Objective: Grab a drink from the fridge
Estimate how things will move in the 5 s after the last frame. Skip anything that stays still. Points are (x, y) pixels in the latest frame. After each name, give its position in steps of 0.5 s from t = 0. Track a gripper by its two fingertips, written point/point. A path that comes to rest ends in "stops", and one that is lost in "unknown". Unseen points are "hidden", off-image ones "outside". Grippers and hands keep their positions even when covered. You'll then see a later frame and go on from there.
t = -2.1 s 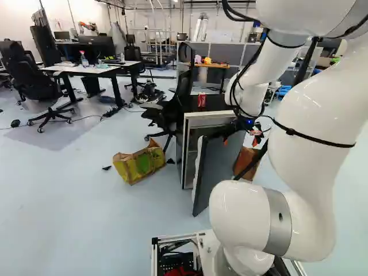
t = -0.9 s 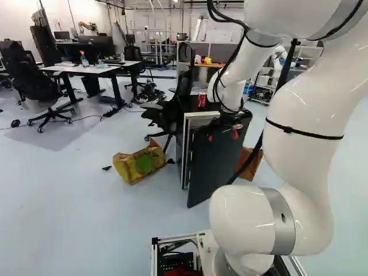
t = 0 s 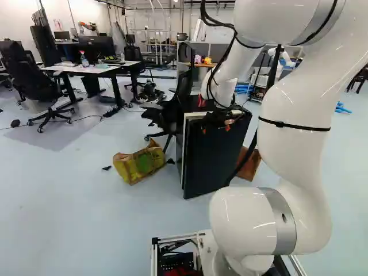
robot's right gripper: (202, 132)/(223, 131) (201, 129)/(221, 128) (200, 128)/(221, 126) (200, 126)/(221, 125) (201, 128)/(222, 127) (201, 127)/(222, 126) (200, 126)/(221, 124) (200, 125)/(221, 123) (200, 123)/(221, 122) (201, 125)/(222, 124) (202, 128)/(224, 127)

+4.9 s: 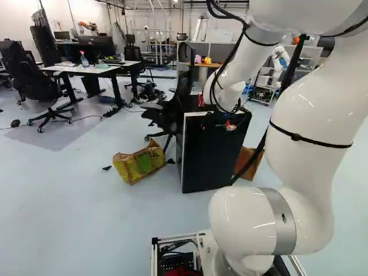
robot's right gripper: (202, 128)/(223, 127) (200, 123)/(223, 122) (200, 109)/(222, 110) (199, 99)/(221, 100) (198, 95)/(219, 95) (195, 97)/(215, 98) (193, 98)/(212, 98) (192, 100)/(210, 100) (192, 99)/(209, 101) (193, 98)/(208, 101) (197, 97)/(204, 98)

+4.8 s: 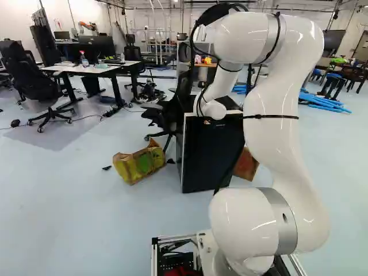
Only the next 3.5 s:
red soda can: hidden hidden hidden hidden hidden hidden (202, 110) (203, 117)
robot's right gripper: (197, 99)/(203, 100) (197, 94)/(204, 95) (197, 92)/(204, 94) (197, 93)/(204, 94) (196, 95)/(204, 96) (195, 100)/(204, 100) (195, 108)/(204, 109) (195, 117)/(204, 117)

